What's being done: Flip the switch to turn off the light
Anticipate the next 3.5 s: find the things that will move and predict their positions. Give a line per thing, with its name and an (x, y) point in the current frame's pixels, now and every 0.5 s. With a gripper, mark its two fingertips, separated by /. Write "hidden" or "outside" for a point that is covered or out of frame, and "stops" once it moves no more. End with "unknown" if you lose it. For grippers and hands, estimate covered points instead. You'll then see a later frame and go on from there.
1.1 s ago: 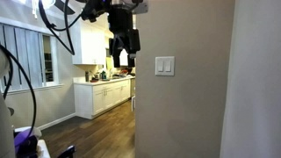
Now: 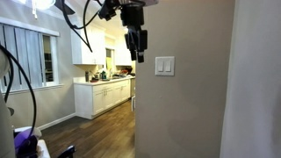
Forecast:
black robot gripper: (134, 60)/(141, 62) (157, 60)/(159, 62) (165, 59)/(167, 61) (161, 57)/(169, 62) (161, 60)/(173, 64) (159, 66)/(171, 69) (162, 67)/(173, 71) (164, 69)/(176, 72)

